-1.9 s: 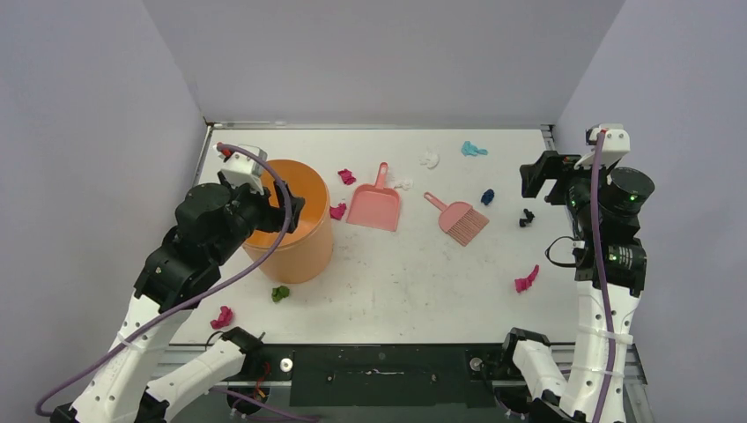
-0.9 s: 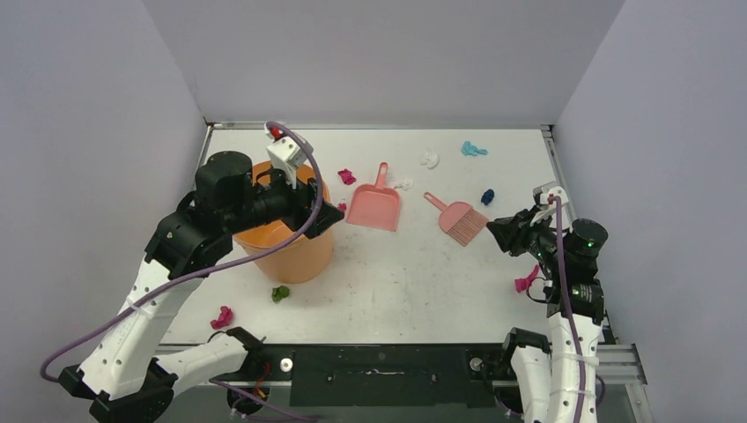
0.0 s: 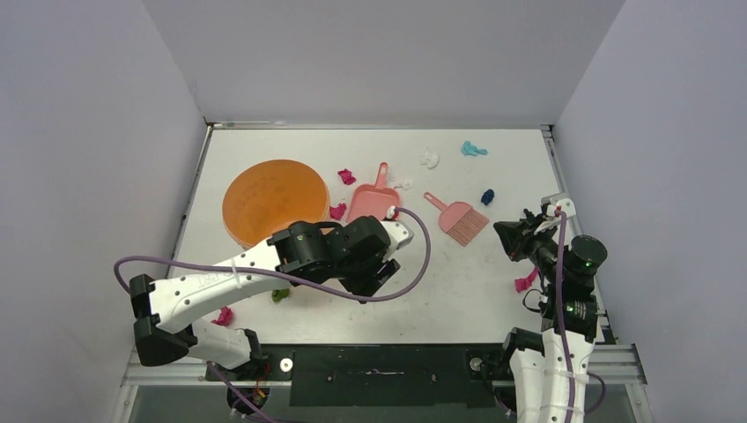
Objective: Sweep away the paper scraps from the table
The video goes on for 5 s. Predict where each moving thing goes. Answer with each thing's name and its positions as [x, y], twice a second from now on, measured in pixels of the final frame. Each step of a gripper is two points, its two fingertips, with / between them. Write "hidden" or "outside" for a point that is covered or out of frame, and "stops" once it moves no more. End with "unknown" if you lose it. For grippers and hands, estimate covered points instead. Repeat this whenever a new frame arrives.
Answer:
orange bucket: [280, 220] [280, 220] [273, 214] [256, 201] [244, 189] [235, 178] stops
robot's left gripper: [357, 271]/[374, 290] [330, 276]/[347, 295] [302, 250]/[323, 263] [282, 237]/[305, 247] [267, 224]/[291, 230] [258, 213]/[282, 216] [313, 207]/[336, 217] [341, 219]/[361, 230] [345, 218]/[365, 228] [342, 215]/[362, 224] [340, 213]/[360, 221]
robot's right gripper: [496, 222]/[499, 222] [498, 221]/[501, 220] [498, 222]/[501, 221] [499, 222]/[502, 221] [499, 222]/[502, 221] [498, 222]/[501, 221] [496, 222]/[499, 221] [482, 212]/[502, 203] [443, 207]/[458, 195] [435, 203]/[448, 192] [433, 222]/[439, 215]

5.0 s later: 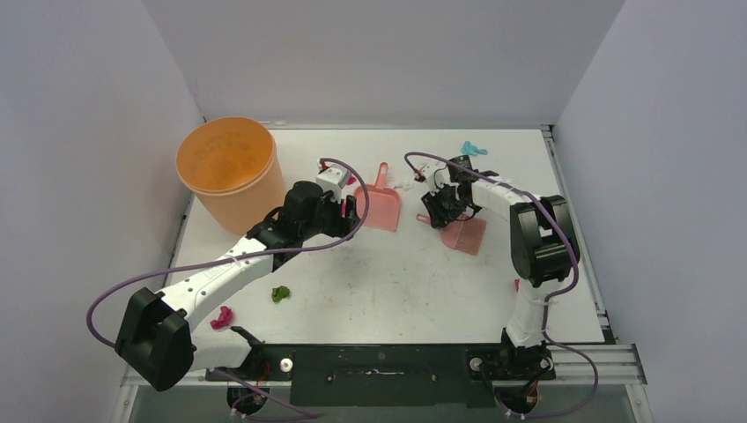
pink hand brush: [458, 233] [453, 266] [453, 266] [453, 266] [453, 266] [453, 266] [442, 268] [421, 272] [421, 272] [422, 273] [414, 282]
robot's left gripper: [341, 213]/[360, 221] [341, 214]/[361, 221] [343, 215]/[362, 223] [367, 236]/[386, 245] [357, 275]/[375, 274] [375, 282]/[393, 282] [376, 286]/[395, 286] [376, 282]/[396, 281] [399, 260]/[418, 261] [398, 285]/[410, 288] [403, 287]/[405, 288]
robot's right gripper: [433, 225]/[438, 220] [427, 251]/[437, 245] [456, 238]/[471, 228] [473, 266]/[483, 254] [446, 279]/[453, 266] [496, 230]/[502, 225] [475, 266]/[479, 258] [448, 275]/[452, 265] [473, 237]/[495, 225] stops

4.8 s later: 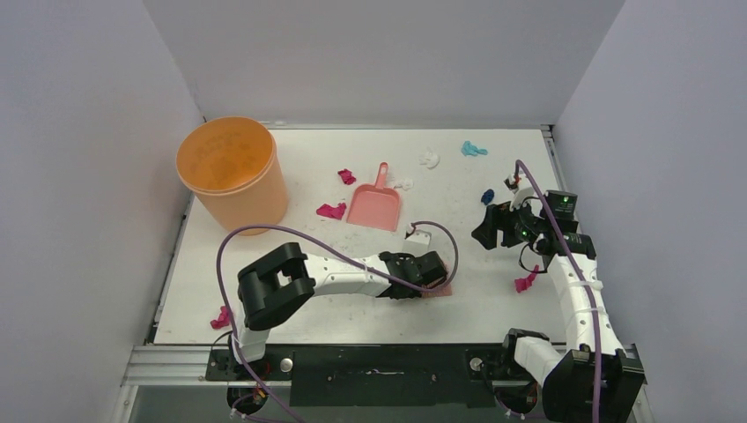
pink hand brush: [423, 275] [395, 297] [385, 298] [384, 300] [395, 303] [404, 311] [406, 312] [406, 312] [405, 315] [403, 311] [402, 307]
robot's left gripper: [405, 285]/[408, 286] [372, 300]/[374, 301] [353, 276]/[363, 281] [363, 280]/[370, 284] [377, 283]/[379, 284] [401, 291]/[403, 294] [372, 270]/[387, 277] [351, 286]/[368, 289] [346, 285]/[362, 287] [346, 289]/[364, 291] [366, 269]/[386, 275]
robot's right gripper: [473, 233]/[495, 225] [472, 232]/[494, 223] [470, 233]/[491, 224] [450, 251]/[462, 233] [451, 271]/[451, 247] [455, 283]/[448, 260] [439, 281]/[431, 257] [421, 284]/[410, 265] [422, 289]/[414, 275] [431, 293]/[427, 285] [433, 291]/[430, 283]

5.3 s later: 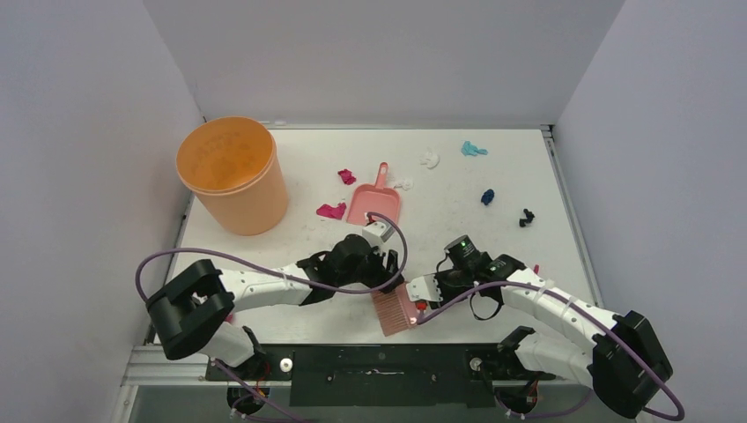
robot's left gripper: [386, 269]/[403, 279] [401, 281]/[408, 286] [407, 289]/[409, 290] [404, 294]/[405, 296] [386, 284]/[388, 287] [387, 278]/[389, 280] [384, 272]/[386, 274] [387, 270]/[389, 272] [391, 271]/[392, 273] stops
robot's right gripper: [436, 296]/[433, 287] [437, 298]/[434, 289] [442, 305]/[438, 291] [437, 276]/[441, 243] [435, 285]/[432, 256] [431, 275]/[426, 256] [430, 276]/[428, 258] [431, 276]/[428, 263] [431, 277]/[429, 268] [428, 271]/[427, 265] [428, 270]/[427, 265]

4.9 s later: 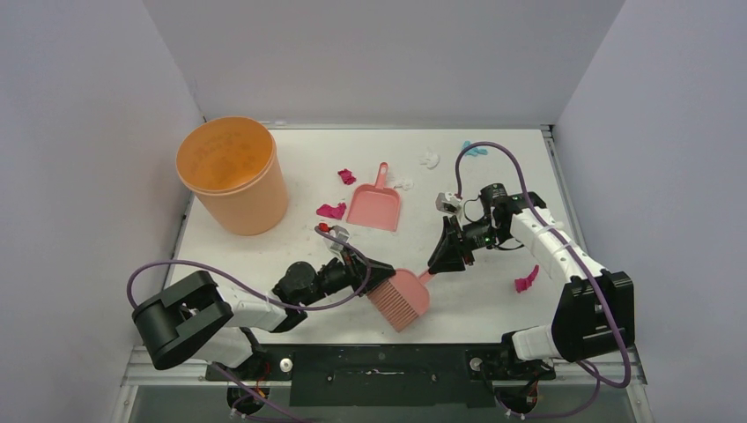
pink hand brush: [402, 296] [400, 292] [416, 269] [453, 230] [463, 220] [465, 217] stops
pink dustpan: [376, 203] [376, 203] [376, 203] [376, 203] [376, 203] [376, 203] [381, 204] [396, 204] stops
robot's left gripper: [393, 266]/[395, 269] [390, 264]/[392, 267] [372, 222]/[390, 231] [341, 191]/[370, 190] [345, 187]/[370, 187] [347, 194]/[370, 193] [353, 197]/[375, 198] [385, 247]/[408, 254] [363, 203]/[390, 203] [375, 188]/[399, 188] [380, 197]/[395, 196]
robot's right gripper: [428, 270]/[427, 265] [427, 270]/[426, 267] [438, 256]/[439, 253] [475, 231]/[478, 229] [483, 223]/[487, 221] [485, 222]/[488, 220] stops

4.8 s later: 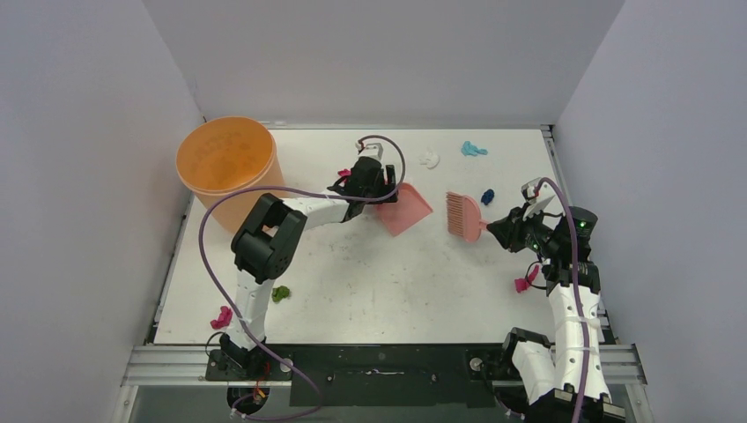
pink dustpan: [400, 204] [399, 211] [386, 239] [383, 247] [383, 247] [384, 248] [393, 258] [398, 263] stops
robot's left gripper: [376, 192]/[397, 192] [376, 213]/[386, 213] [370, 273]/[379, 272] [353, 240]/[380, 241] [325, 219]/[348, 213] [341, 225]/[358, 220] [347, 250]/[360, 247] [340, 283]/[360, 284] [347, 261]/[363, 277] [357, 270]/[366, 281] [359, 273]/[367, 283]

